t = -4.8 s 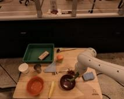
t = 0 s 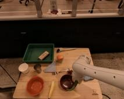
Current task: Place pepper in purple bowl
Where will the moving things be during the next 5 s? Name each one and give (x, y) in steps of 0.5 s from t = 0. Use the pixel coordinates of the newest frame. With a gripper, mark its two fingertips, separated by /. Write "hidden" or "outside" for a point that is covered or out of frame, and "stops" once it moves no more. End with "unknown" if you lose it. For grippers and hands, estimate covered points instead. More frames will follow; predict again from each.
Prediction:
green pepper: (74, 86) (74, 86) (72, 86) (69, 86) (68, 85) (67, 84) (66, 84) (66, 84) (66, 84) (67, 85) (67, 86)
robot's right gripper: (77, 83)/(76, 82) (77, 83)/(76, 83) (75, 83)/(74, 83) (71, 82)/(70, 82) (70, 81)/(69, 81) (69, 81)/(68, 81) (68, 81)/(67, 80) (69, 81)/(65, 80) (74, 82)/(61, 80) stops

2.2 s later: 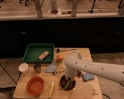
robot's right gripper: (70, 81)/(69, 81) (69, 81)/(68, 81) (68, 81)/(67, 80) (71, 82)/(64, 80) (75, 82)/(61, 79) (75, 82)/(60, 79) stops

